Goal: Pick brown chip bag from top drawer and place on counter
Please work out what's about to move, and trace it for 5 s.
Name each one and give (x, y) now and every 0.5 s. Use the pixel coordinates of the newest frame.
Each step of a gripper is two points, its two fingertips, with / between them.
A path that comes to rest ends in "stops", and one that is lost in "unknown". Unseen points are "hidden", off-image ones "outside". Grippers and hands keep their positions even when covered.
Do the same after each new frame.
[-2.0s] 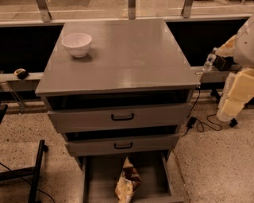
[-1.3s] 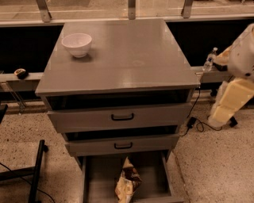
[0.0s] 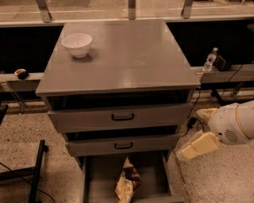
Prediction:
robot gripper: (198, 112)/(178, 156) (190, 128)/(172, 166) (187, 133)/(172, 170) (183, 138)/(173, 184) (176, 146)/(177, 198) (171, 150)/(174, 200) (157, 159)/(162, 201) (153, 164)/(155, 201) (150, 169)/(148, 201) (146, 166)/(134, 201) (139, 165)/(119, 201)

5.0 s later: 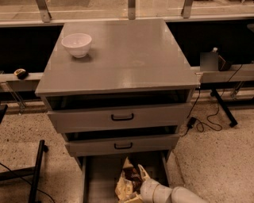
brown chip bag: (128, 182) (128, 182) (128, 182) (128, 182) (127, 182) (128, 180) (133, 173) (136, 169) (135, 170) (133, 161) (131, 152)
robot gripper: (139, 165)/(119, 201) (140, 164)/(119, 201) (140, 166)/(119, 201) (136, 173)/(119, 201) (130, 180)/(121, 197) (130, 181)/(126, 190) (137, 170)/(133, 177) (140, 163)/(136, 169) (138, 163)/(135, 170) (135, 158)/(133, 166) (133, 151)/(132, 161)

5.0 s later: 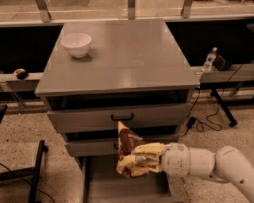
brown chip bag: (131, 152) (129, 148) (127, 145) (127, 120) (128, 92) (131, 63) (131, 44) (127, 47) (119, 52) (119, 53) (121, 52)
robot gripper: (133, 151)/(132, 161) (130, 148)/(129, 158) (126, 145)/(126, 156) (126, 123)/(127, 134) (127, 91)/(128, 103) (129, 56)/(130, 68) (129, 35)/(129, 47) (123, 41)/(124, 52) (114, 54)/(116, 63) (114, 54)/(116, 63) (116, 54)/(118, 63)

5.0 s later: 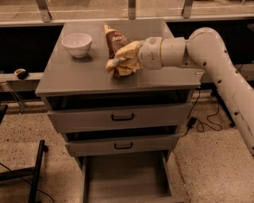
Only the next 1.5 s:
brown chip bag: (121, 52) (126, 55) stops
robot gripper: (116, 54)/(118, 63) (122, 34)/(131, 67) (131, 20)/(143, 71) (138, 14)/(148, 74)

